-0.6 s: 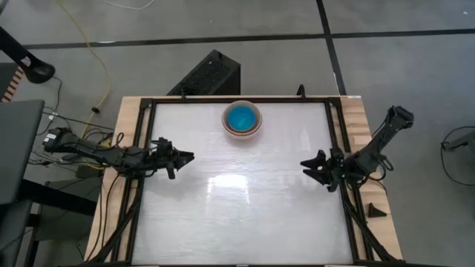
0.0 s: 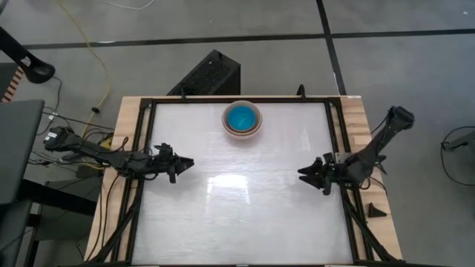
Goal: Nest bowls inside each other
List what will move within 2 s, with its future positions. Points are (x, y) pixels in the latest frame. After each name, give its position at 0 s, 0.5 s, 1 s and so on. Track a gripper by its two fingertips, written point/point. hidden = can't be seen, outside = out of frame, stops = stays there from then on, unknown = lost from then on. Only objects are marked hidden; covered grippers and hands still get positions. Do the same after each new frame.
robot's right gripper: (299, 178)/(297, 171) (293, 177)/(294, 166) (290, 171)/(292, 160) stops

